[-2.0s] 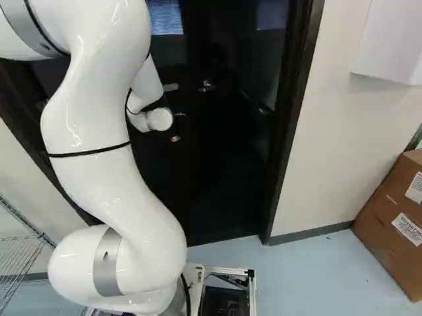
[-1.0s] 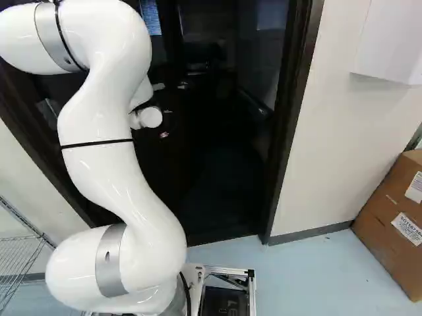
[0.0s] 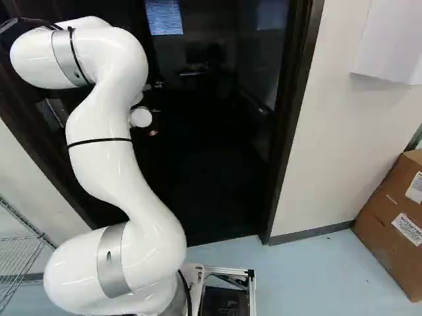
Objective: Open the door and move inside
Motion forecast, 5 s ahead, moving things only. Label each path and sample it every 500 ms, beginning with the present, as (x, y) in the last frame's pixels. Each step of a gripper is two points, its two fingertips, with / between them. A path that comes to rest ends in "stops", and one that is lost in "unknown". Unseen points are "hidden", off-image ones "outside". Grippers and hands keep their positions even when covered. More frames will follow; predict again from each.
dark wooden door: (113, 97) (109, 97) (105, 96) (102, 96) (99, 96) (96, 96) (93, 96) (91, 96) (89, 96) stops
black robot gripper: (138, 95)/(150, 93) (133, 95)/(145, 94) (127, 96)/(140, 95) (123, 97)/(136, 95) (121, 97)/(133, 96) (118, 97)/(131, 96) (116, 98)/(128, 96) (114, 98)/(127, 97) (117, 98)/(130, 97) (120, 98)/(134, 97) (126, 99)/(141, 98)

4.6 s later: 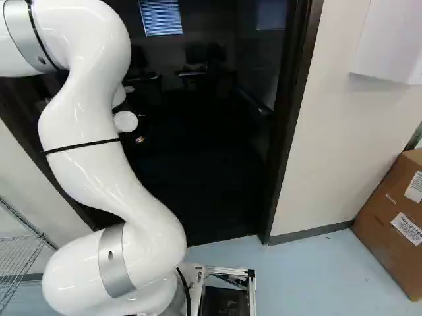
dark wooden door: (87, 96) (86, 96) (84, 97) (83, 97) (82, 97) (81, 97) (80, 97) (80, 97) (80, 97) (78, 98) (75, 100)
black robot gripper: (121, 98)/(134, 97) (128, 100)/(143, 98) (135, 101)/(151, 100) (142, 103)/(159, 101) (148, 105)/(167, 104) (154, 108)/(175, 107) (159, 112)/(181, 111) (164, 117)/(189, 115) stops

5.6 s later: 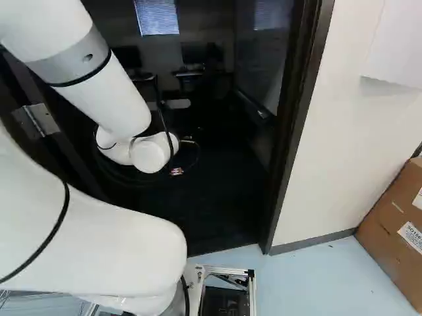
dark wooden door: (71, 102) (65, 106) (57, 111) (50, 118) (45, 124) (41, 130) (37, 138) (39, 144) (43, 149) (45, 155) (41, 164)

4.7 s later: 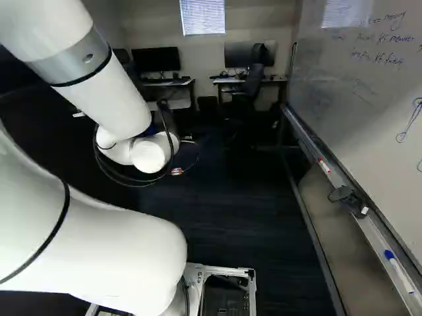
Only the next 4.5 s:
dark wooden door: (45, 158) (38, 168) (31, 182) (24, 203) (20, 238) (20, 274) (20, 280) stops
black robot gripper: (166, 118)/(191, 117) (166, 118)/(191, 117) (166, 118)/(191, 117) (166, 118)/(191, 117) (166, 118)/(191, 117) (166, 118)/(191, 117) (166, 118)/(191, 117) (167, 123)/(193, 121) (168, 130)/(196, 129) (169, 136)/(197, 135)

